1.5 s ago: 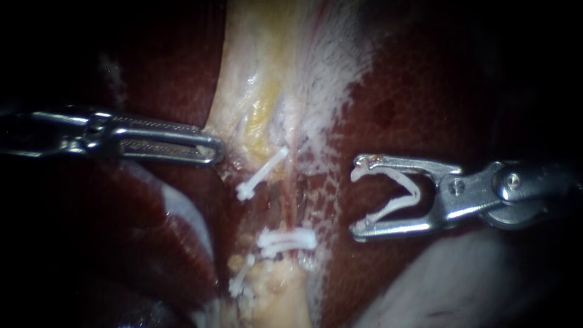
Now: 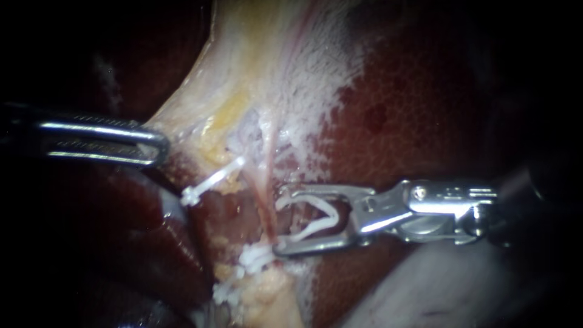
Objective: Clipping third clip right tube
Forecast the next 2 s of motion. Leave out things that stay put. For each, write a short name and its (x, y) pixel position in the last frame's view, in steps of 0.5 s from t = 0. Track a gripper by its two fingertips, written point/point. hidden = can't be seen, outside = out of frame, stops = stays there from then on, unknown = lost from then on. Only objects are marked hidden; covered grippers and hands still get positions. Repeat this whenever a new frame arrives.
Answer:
white surgical clip: (310, 217) (291, 219) (277, 219) (278, 212) (278, 214)
right gripper: (279, 193)/(275, 251) (261, 197)/(257, 255) (246, 201)/(242, 253) (244, 203)/(240, 226) (247, 210)/(243, 221)

